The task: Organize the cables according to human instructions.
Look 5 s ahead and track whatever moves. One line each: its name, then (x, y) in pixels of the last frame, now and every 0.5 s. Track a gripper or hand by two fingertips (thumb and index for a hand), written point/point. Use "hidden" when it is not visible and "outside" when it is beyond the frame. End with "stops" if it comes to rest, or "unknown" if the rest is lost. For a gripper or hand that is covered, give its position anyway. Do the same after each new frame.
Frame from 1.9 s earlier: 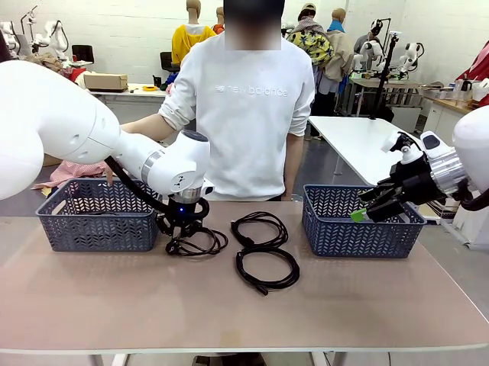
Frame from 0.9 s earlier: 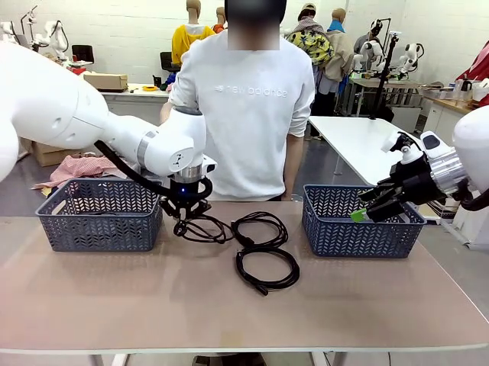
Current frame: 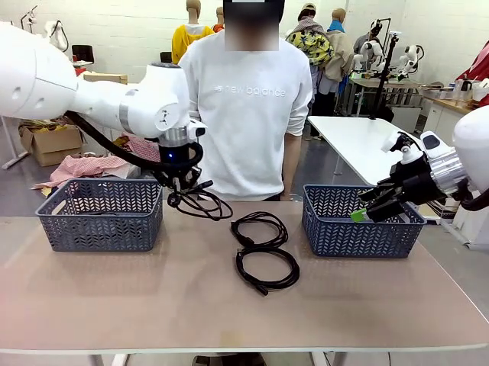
thin coiled black cable: (200, 202) (178, 197) (156, 193) (154, 193) (154, 194) (128, 190) (108, 188) (111, 192) (115, 197) (116, 203) (118, 209)
robot's left gripper: (183, 198)/(177, 197) (162, 181)/(157, 180) (144, 179)/(140, 178) (143, 180)/(140, 179) (143, 181)/(139, 180) (123, 177)/(121, 175) (103, 170)/(103, 168) (110, 175)/(110, 173) (112, 186)/(111, 182) (114, 186)/(110, 177) (113, 183)/(107, 173)

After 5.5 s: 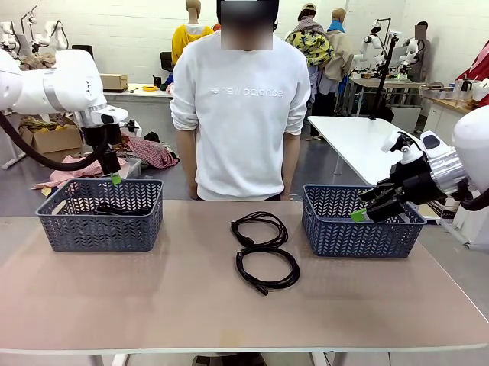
hand on the right: (282, 197)/(284, 206) (282, 197)/(284, 206) (282, 197)/(284, 206) (282, 197)/(284, 206) (282, 197)/(284, 206) (287, 191)/(292, 200) (298, 182)/(308, 194) (330, 169)/(348, 188) (328, 169)/(346, 189) stops
robot's left gripper: (116, 183)/(108, 174) (117, 184)/(109, 174) (123, 182)/(114, 173) (124, 205)/(116, 191) (130, 225)/(123, 208) (130, 232)/(122, 215) stops
robot's right gripper: (360, 200)/(353, 217) (360, 200)/(353, 217) (360, 200)/(353, 217) (360, 200)/(353, 217) (360, 200)/(353, 217) (360, 200)/(353, 217) (360, 200)/(353, 217) (360, 200)/(353, 217) (360, 200)/(353, 217) (360, 200)/(353, 217) (347, 209)/(334, 224)

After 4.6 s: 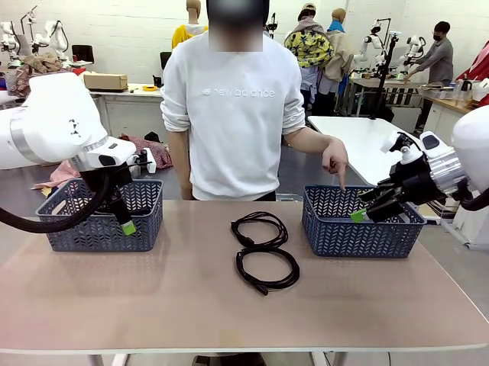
hand on the left: (190, 197)/(189, 206) (194, 196)/(193, 205) (195, 195)/(195, 204) (194, 195)/(193, 204) (195, 194)/(194, 204) (197, 194)/(195, 203) stops
robot's right gripper: (361, 201)/(353, 217) (340, 213)/(326, 227) (308, 235)/(293, 251) (292, 245)/(277, 263) (293, 246)/(278, 263) (290, 249)/(274, 266) (273, 254)/(256, 270) (264, 259)/(247, 276) (260, 263)/(243, 281) (259, 266)/(243, 284) (256, 271)/(246, 283)

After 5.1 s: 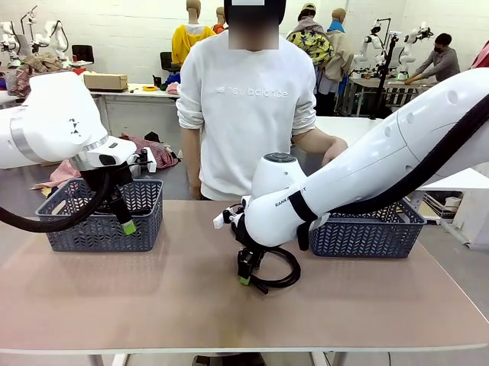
thick coiled black cable: (269, 268) (262, 263) (256, 258) (278, 235) (307, 208) (344, 192) (353, 186) (353, 185) (359, 183) (360, 186) (358, 190)
robot's right gripper: (254, 271)/(247, 281) (249, 274)/(249, 275) (245, 273)/(243, 276) (261, 254)/(260, 257) (313, 224)/(315, 227) (358, 208)/(360, 211) (364, 200)/(366, 202) (363, 200)/(365, 203) (368, 198)/(370, 200) (368, 201)/(369, 203) (365, 204)/(366, 207)

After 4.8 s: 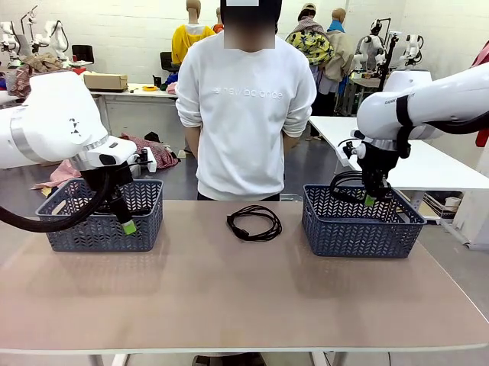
thick coiled black cable: (359, 188) (357, 194) (351, 226) stops
robot's right gripper: (366, 202)/(368, 205) (363, 206)/(366, 210) (361, 198)/(368, 211) (360, 196)/(369, 211) (361, 197)/(371, 212) (360, 197)/(370, 212) (353, 192)/(356, 208) (340, 203)/(337, 222) (332, 219)/(327, 241) stops

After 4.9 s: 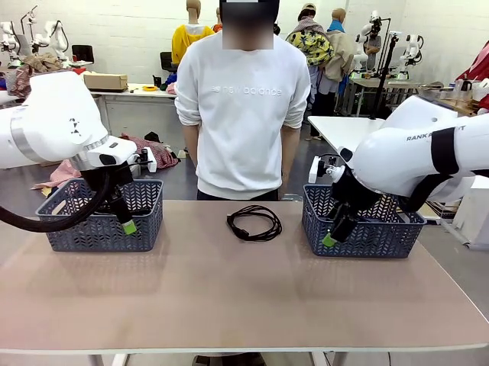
hand on the left: outside outside outside (190, 190)/(188, 196) (195, 190)/(193, 196) (198, 190)/(196, 196) (199, 189)/(197, 195) (201, 189)/(198, 195) stops
hand on the right: (279, 193)/(280, 201) (293, 182)/(300, 195) (308, 171)/(319, 189) (318, 164)/(333, 186) outside outside outside (294, 189)/(296, 196) outside outside outside
robot's right gripper: (331, 220)/(326, 243) (331, 220)/(326, 243) (331, 220)/(326, 243) (331, 220)/(326, 243) (314, 221)/(306, 242) (283, 214)/(263, 228) (264, 208)/(242, 219) (258, 208)/(235, 218) (258, 208)/(235, 218) (256, 213)/(233, 222) (250, 220)/(226, 227)

